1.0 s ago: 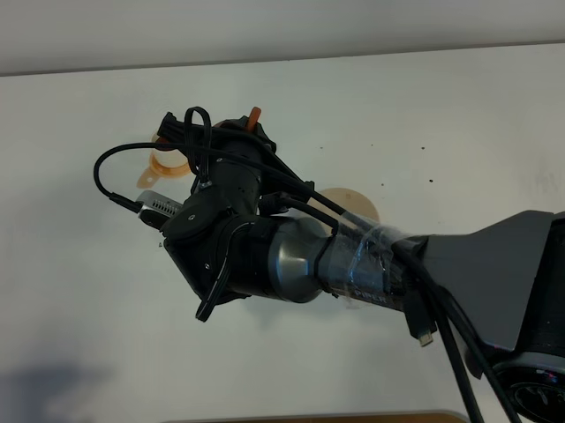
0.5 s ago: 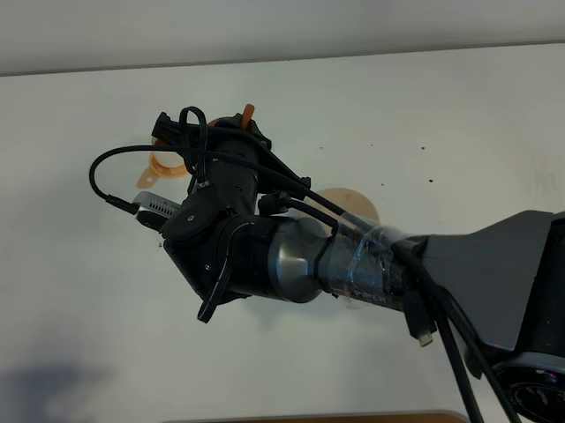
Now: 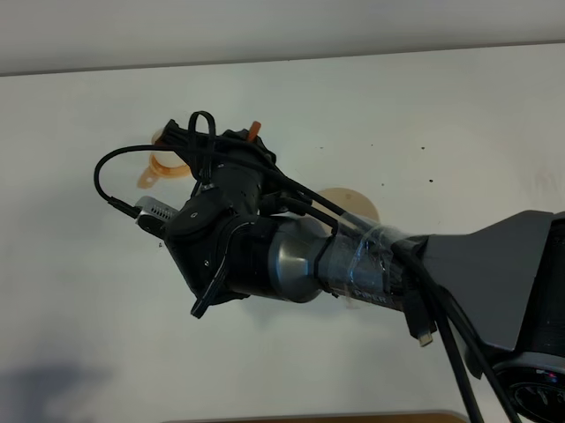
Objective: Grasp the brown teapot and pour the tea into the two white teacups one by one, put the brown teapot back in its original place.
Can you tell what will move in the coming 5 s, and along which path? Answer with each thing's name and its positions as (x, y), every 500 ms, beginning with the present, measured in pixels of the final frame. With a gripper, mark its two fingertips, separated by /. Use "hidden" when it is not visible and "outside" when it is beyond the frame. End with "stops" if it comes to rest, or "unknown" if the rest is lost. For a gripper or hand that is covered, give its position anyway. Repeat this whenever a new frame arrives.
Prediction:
brown teapot: (226, 159) (243, 173) (232, 197) (216, 235) (227, 269) (236, 255) (277, 213) (337, 198) (341, 203) (340, 211) (341, 212)
black robot gripper: (244, 132)/(259, 137) (267, 156)/(276, 151) (266, 195)/(273, 184) (258, 247)/(264, 233) (264, 285)/(271, 272) (273, 274)/(281, 261) (316, 238)/(324, 225) (369, 226)/(378, 215) (369, 231)/(378, 221) (364, 237)/(375, 227) (364, 239)/(375, 228)

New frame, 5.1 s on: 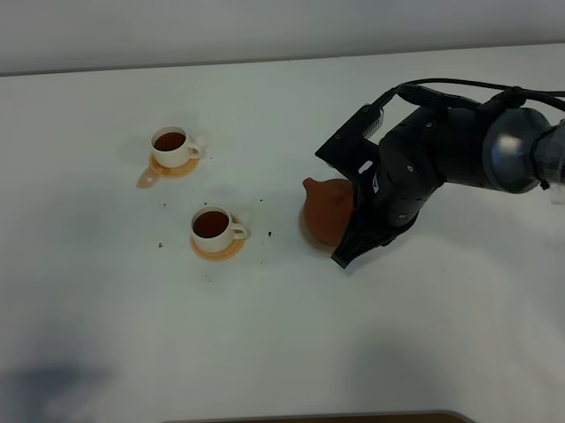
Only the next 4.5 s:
black robot gripper: (365, 239)/(375, 228) (364, 252)/(394, 246) (448, 292)/(477, 278) outside outside outside outside outside outside outside

